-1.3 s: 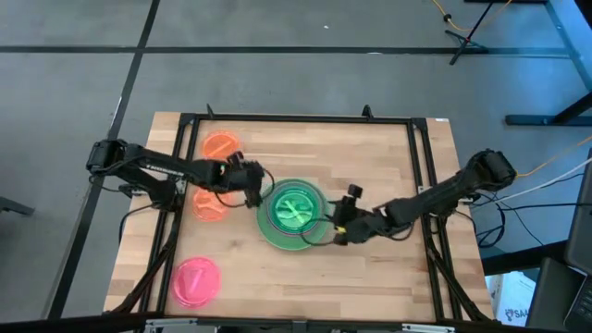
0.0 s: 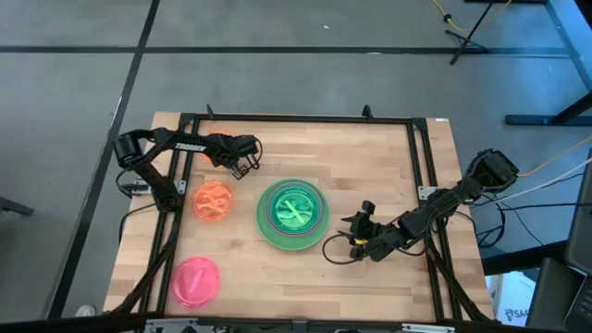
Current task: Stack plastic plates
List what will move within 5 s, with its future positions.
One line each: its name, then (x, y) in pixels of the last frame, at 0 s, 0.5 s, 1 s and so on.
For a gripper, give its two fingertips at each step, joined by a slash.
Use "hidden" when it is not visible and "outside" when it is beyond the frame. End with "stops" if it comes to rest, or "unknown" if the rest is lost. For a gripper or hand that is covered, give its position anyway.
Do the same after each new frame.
translucent orange plate: (220, 147) (245, 167) (269, 188) (294, 208) stops
translucent orange plate: (212, 200) (212, 200) (212, 200) (212, 200) (212, 200) (212, 200) (212, 200) (212, 200) (211, 198) (218, 196) (253, 200)
robot's left gripper: (230, 158)/(230, 158) (254, 157)/(254, 157) (291, 203)/(291, 203) (297, 231)/(297, 231) (282, 219)/(282, 226) (247, 220)/(249, 228) (223, 216)/(227, 223) (217, 214)/(221, 221) (216, 212)/(217, 215) (219, 210)/(219, 211) (247, 216)/(247, 217)
robot's right gripper: (338, 230)/(341, 220) (339, 235)/(341, 224) (345, 252)/(346, 241) (351, 261)/(352, 250) stops

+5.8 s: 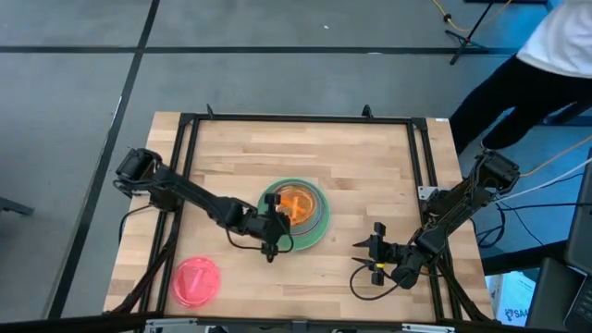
translucent pink plate: (196, 281) (196, 281) (196, 281) (196, 281) (196, 281) (196, 273) (207, 257) (234, 235) (255, 223) (276, 212) (293, 204)
robot's left gripper: (290, 223)/(290, 224) (276, 230)/(275, 237) (250, 268)/(253, 275) (220, 275)/(225, 280) (218, 276)/(224, 280) (214, 277)/(219, 280) (216, 277)/(216, 277) (246, 253)/(247, 253) (286, 232)/(286, 233) (285, 222)/(285, 222) (285, 219)/(285, 224)

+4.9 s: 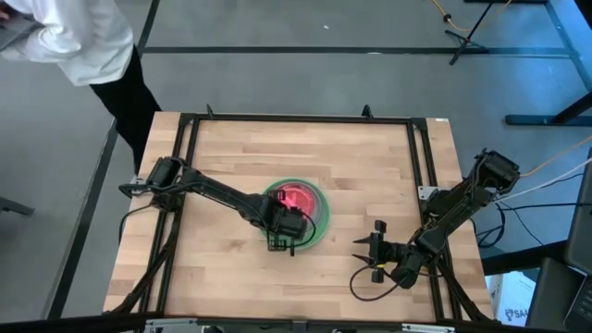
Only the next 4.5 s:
robot's left gripper: (284, 218)/(284, 222) (287, 221)/(286, 226) (272, 201)/(272, 206) (253, 182)/(253, 182) (241, 179)/(241, 179) (237, 179)/(237, 179) stops
robot's right gripper: (352, 254)/(353, 243) (350, 246)/(351, 235) (337, 223)/(338, 211) (341, 204)/(342, 196) (355, 189)/(355, 188) (367, 182)/(367, 182) stops

